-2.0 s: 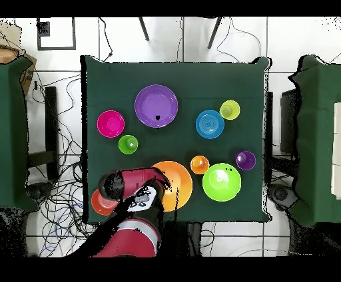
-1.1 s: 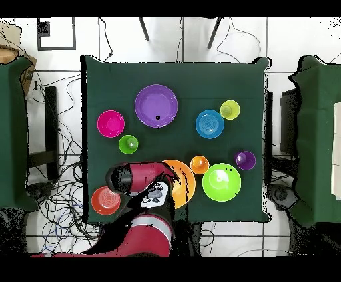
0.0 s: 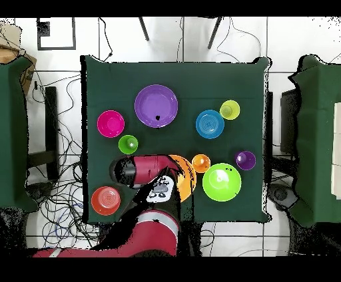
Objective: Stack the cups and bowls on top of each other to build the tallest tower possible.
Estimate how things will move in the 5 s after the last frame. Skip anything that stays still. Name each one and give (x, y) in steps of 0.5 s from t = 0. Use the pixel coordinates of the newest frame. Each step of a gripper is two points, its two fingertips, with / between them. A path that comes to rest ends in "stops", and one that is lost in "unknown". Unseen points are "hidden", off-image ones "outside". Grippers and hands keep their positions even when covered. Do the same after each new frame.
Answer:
large orange bowl: (172, 179) (171, 177) (171, 176) (171, 176) (171, 176) (167, 174) (162, 170) (161, 167) (161, 165) (161, 165) (163, 163)
gripper: (152, 168)/(152, 168) (153, 165)/(153, 165) (153, 165)/(153, 165) (153, 165)/(153, 165) (152, 162)/(154, 163) (148, 155)/(157, 156) (148, 148)/(157, 149) (147, 147)/(156, 148) (146, 145)/(156, 147) (146, 144)/(155, 146) (145, 142)/(154, 144)

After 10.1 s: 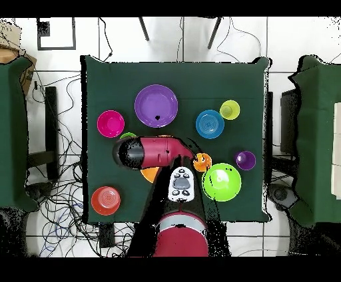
gripper: (149, 147)/(159, 149) (155, 155)/(165, 157) (161, 160)/(171, 163) (167, 159)/(178, 162) (165, 159)/(175, 161) (160, 158)/(171, 159) (167, 163)/(178, 164) (171, 167)/(181, 168) (166, 166)/(177, 167) (168, 168)/(179, 168) (177, 170)/(187, 171)

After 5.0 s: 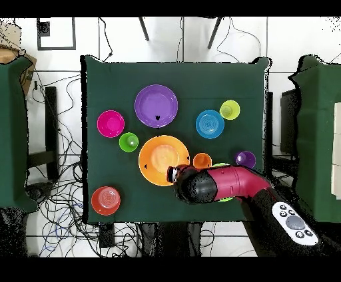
gripper: (175, 170)/(186, 170) (176, 171)/(187, 171) (176, 173)/(187, 173) (182, 175)/(193, 175) (185, 180)/(195, 180) (184, 184)/(194, 184) (183, 183)/(193, 183) (183, 179)/(193, 179) (185, 179)/(195, 179) (194, 179)/(204, 180) (194, 178)/(204, 179)

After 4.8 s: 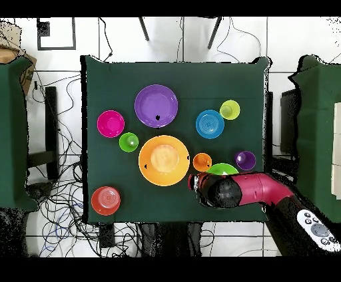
gripper: (194, 178)/(204, 179) (194, 178)/(203, 179) (193, 178)/(203, 178) (193, 178)/(203, 178) (190, 179)/(200, 180) (190, 177)/(200, 178) (192, 174)/(202, 176) (193, 175)/(203, 176) (195, 175)/(204, 176) (199, 180)/(209, 182) (203, 185)/(213, 187)

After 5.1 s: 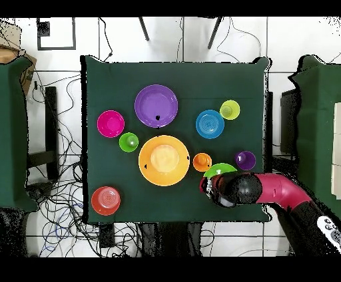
gripper: (203, 185)/(213, 187) (204, 181)/(213, 183) (209, 180)/(219, 182) (216, 183)/(228, 187) (213, 182)/(225, 185) (207, 186)/(219, 187) (202, 186)/(213, 186) (199, 182)/(210, 183) (199, 168)/(209, 169) (199, 162)/(209, 164) (201, 163)/(211, 164)

